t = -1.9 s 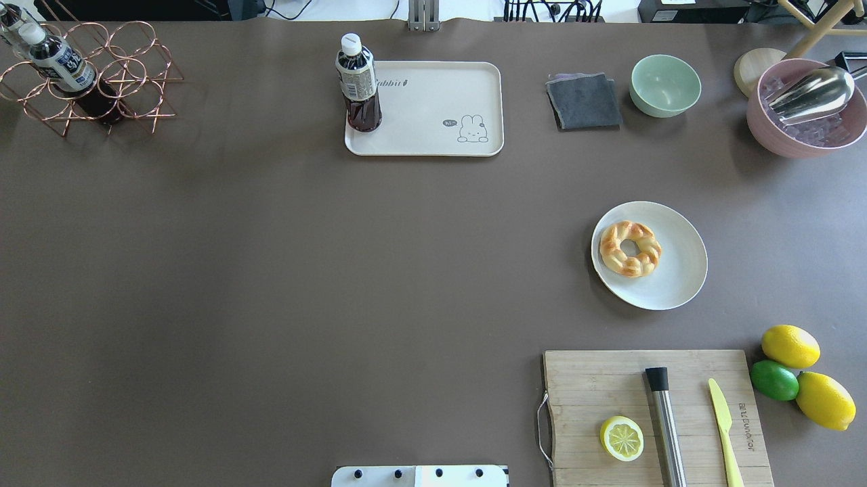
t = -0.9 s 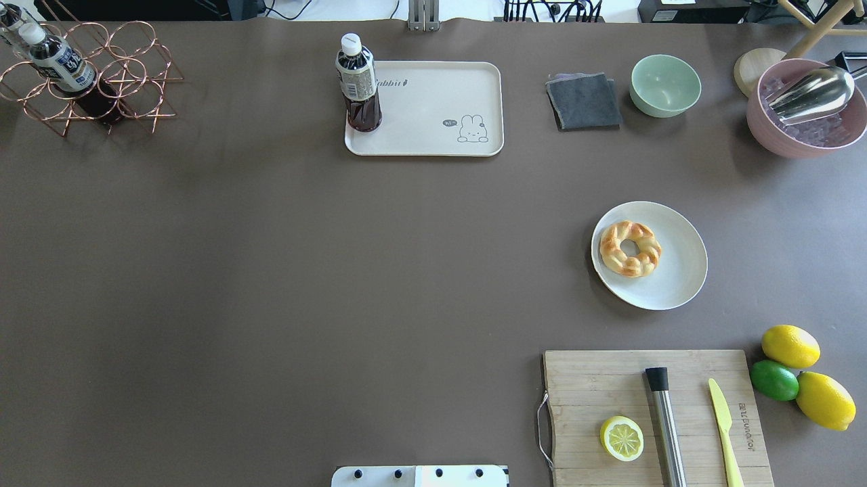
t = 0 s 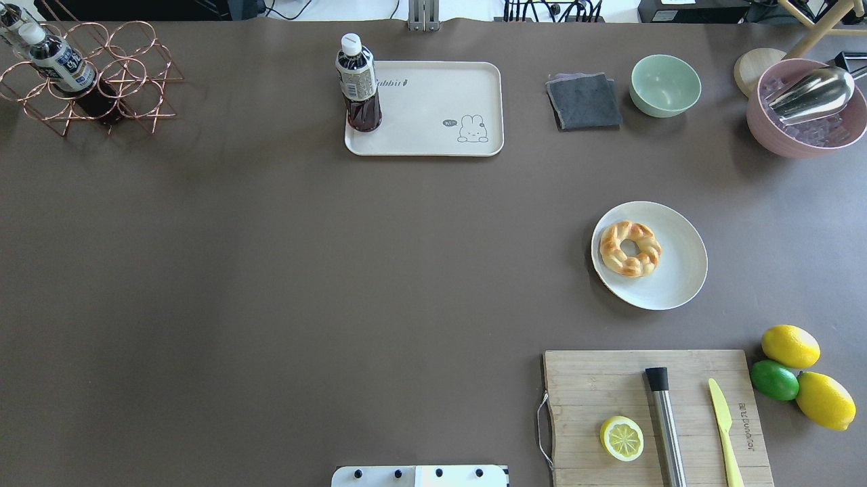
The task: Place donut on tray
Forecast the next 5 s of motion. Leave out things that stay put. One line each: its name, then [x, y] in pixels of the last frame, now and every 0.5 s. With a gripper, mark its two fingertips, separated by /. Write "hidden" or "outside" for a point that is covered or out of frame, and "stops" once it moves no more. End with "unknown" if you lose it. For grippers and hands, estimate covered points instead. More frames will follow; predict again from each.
white round plate: [649, 256] [649, 256] [649, 256] [649, 256] [649, 256] [649, 256] [649, 256] [649, 256] [649, 252] [649, 248] [645, 231]
golden twisted donut: [630, 249] [630, 249] [630, 249] [630, 249] [630, 249] [630, 249] [630, 249] [630, 249] [630, 247] [631, 245] [626, 227]
black robot gripper: outside outside outside outside [821, 182]/[853, 192] [747, 204]/[795, 212] [712, 224]/[759, 232] [695, 241]/[742, 248] [693, 247]/[723, 252] [696, 249]/[704, 252] [698, 234]/[704, 237]

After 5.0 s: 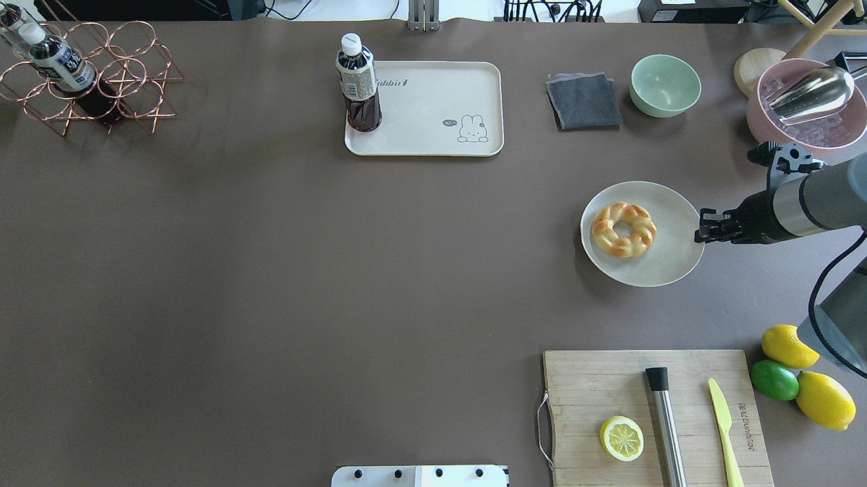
white round plate: [642, 234] [676, 199] [640, 151] [559, 116] [498, 91] [457, 78] [446, 85] [444, 98] stops
golden twisted donut: [623, 230] [656, 193] [620, 144] [543, 110] [488, 84] [451, 72] [440, 78] [439, 88] stops
black robot gripper: [695, 237]/[700, 239] [732, 206]/[737, 209] [693, 165]/[699, 169] [606, 134]/[612, 137] [541, 110]/[546, 114] [497, 99]/[501, 103] [484, 103]/[489, 109] [480, 107]/[490, 117] [467, 88]/[503, 118] [516, 76]/[560, 105] [625, 92]/[669, 109]

